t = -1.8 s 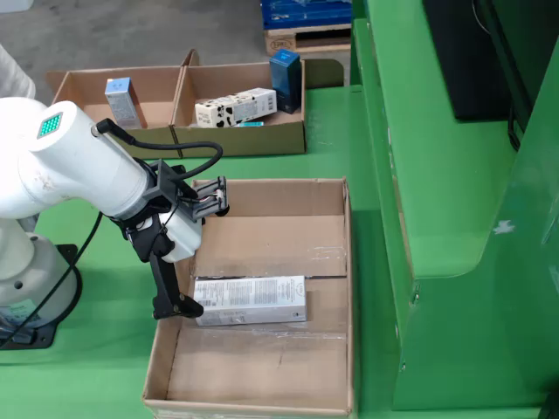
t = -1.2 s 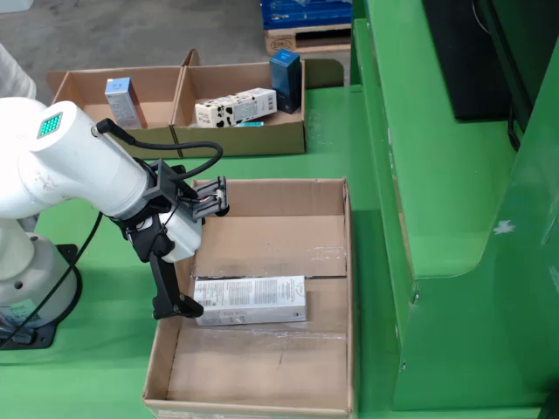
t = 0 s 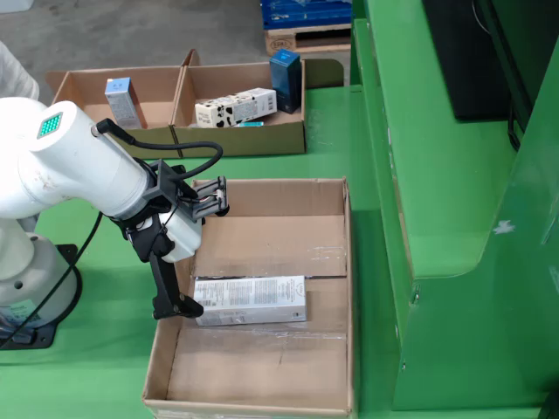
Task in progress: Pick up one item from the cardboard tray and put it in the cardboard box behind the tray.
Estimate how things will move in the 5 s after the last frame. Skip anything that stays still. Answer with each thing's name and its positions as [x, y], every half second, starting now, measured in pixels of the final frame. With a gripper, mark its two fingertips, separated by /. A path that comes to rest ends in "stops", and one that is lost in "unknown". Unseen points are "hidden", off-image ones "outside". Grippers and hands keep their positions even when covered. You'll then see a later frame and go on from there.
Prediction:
robot's right gripper: [197, 242]/[190, 322] [197, 242]/[190, 322] [197, 242]/[190, 322] [197, 242]/[190, 322] [198, 243]/[192, 322] [205, 241]/[201, 319] [212, 239]/[211, 316] [223, 240]/[223, 317] [226, 243]/[227, 320] [229, 246]/[231, 322] [228, 251]/[231, 325]

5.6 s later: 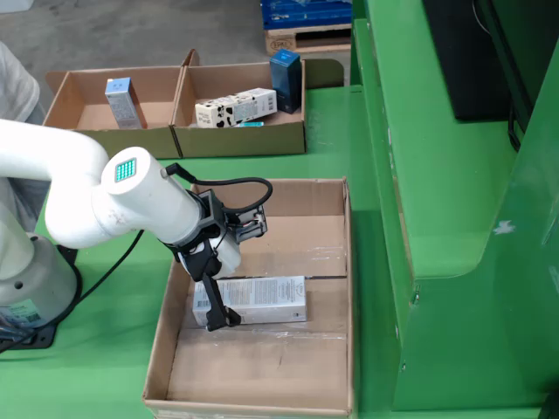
robot's right gripper: [226, 256]/[231, 329] [234, 253]/[241, 325] [242, 255]/[250, 327] [246, 260]/[254, 331] [249, 264]/[257, 335] [252, 270]/[259, 340] [252, 270]/[259, 340] [256, 281]/[262, 335] [260, 295]/[263, 326] stops

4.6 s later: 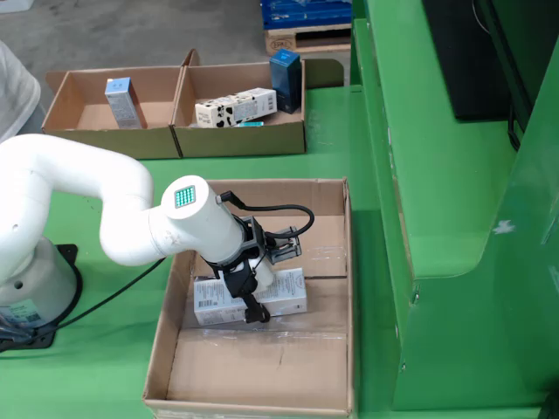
white printed product carton: [251, 297] [251, 297] [250, 297] [249, 295] [248, 292] [258, 284] [273, 270] [279, 263] [282, 258] [286, 250] [286, 241]
robot's right gripper: [260, 298]/[263, 325] [260, 298]/[263, 326] [260, 298]/[263, 326] [257, 298]/[260, 325] [258, 293]/[261, 320] [267, 284]/[270, 312] [279, 271]/[283, 299] [284, 264]/[288, 293] [286, 260]/[290, 289] [289, 252]/[294, 281] [291, 247]/[295, 276]

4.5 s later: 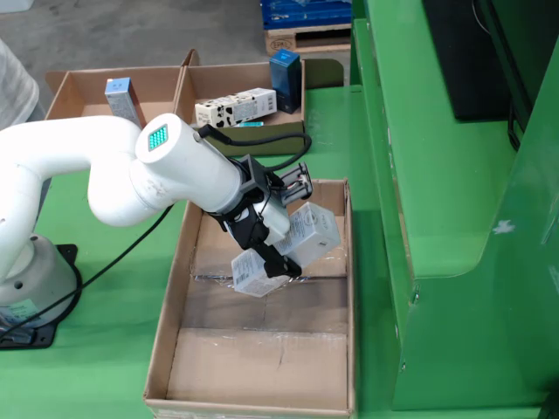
white printed product carton: [286, 250] [286, 241] [287, 233] [281, 250] [284, 235] [295, 204] [300, 194] [304, 189] [313, 177] stops
robot's right gripper: [289, 252]/[294, 281] [291, 247]/[295, 276] [290, 237]/[295, 266] [283, 257]/[287, 286] [288, 244]/[293, 272] [296, 209]/[301, 238] [303, 199]/[309, 228] [307, 196]/[312, 225] [317, 183]/[322, 213] stops

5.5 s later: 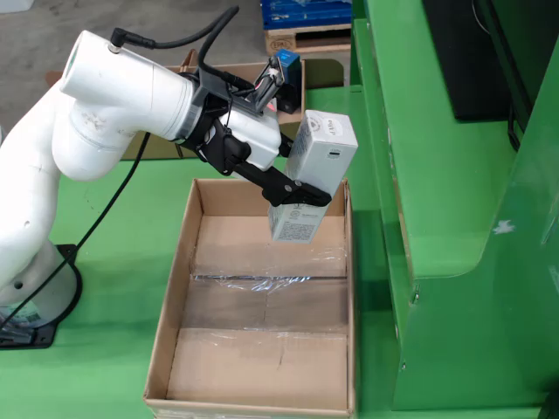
white printed product carton: [313, 175] [313, 175] [313, 175] [313, 175] [308, 166] [304, 157] [298, 145] [285, 125] [267, 116] [254, 102] [241, 82]
robot's right gripper: [317, 183]/[322, 212] [317, 183]/[322, 212] [317, 183]/[322, 212] [317, 183]/[322, 212] [318, 178]/[324, 208] [311, 169]/[319, 197] [301, 149]/[312, 173] [287, 134]/[301, 154] [268, 120]/[283, 137] [257, 116]/[273, 131] [242, 81]/[260, 93]

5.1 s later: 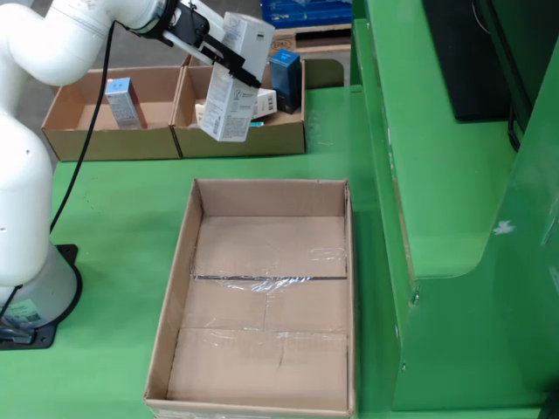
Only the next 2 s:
white printed product carton: [238, 77] [233, 75] [242, 51] [238, 30] [205, 24]
robot's right gripper: [240, 84]/[258, 95] [234, 87]/[253, 95] [244, 59]/[263, 63] [241, 37]/[259, 37] [208, 29]/[228, 32]

